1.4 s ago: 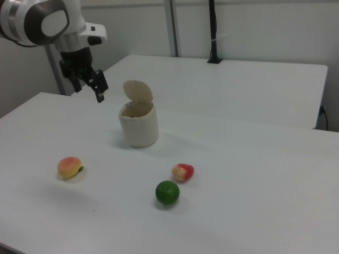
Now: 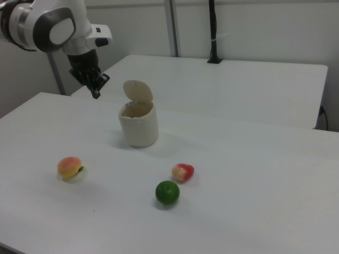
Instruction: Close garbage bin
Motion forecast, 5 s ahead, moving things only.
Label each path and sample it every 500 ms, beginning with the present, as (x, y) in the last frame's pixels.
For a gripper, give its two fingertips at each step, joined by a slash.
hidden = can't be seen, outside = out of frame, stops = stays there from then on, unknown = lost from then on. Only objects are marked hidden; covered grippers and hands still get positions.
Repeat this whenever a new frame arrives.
cream garbage bin lid: (138, 92) (138, 92) (138, 92) (138, 92) (138, 92) (138, 92) (137, 94) (136, 100) (137, 106) (137, 109) (137, 109)
gripper: (98, 97)/(98, 97) (112, 89)/(112, 89) (125, 76)/(125, 76) (132, 68)/(132, 68) (136, 69)/(136, 69) (138, 75)/(138, 75) (138, 84)/(138, 84) (134, 98)/(133, 98) (137, 109)/(136, 108) (137, 113)/(137, 113) (137, 114)/(136, 113)

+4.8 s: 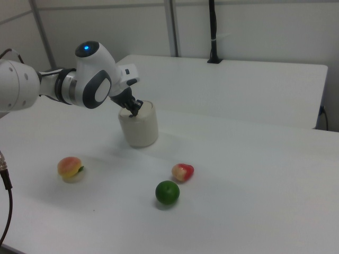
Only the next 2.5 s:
gripper: (137, 114)/(136, 113) (137, 113)/(136, 113) (123, 108)/(120, 107) (107, 102)/(87, 96) (98, 99)/(76, 92) (104, 99)/(80, 94)

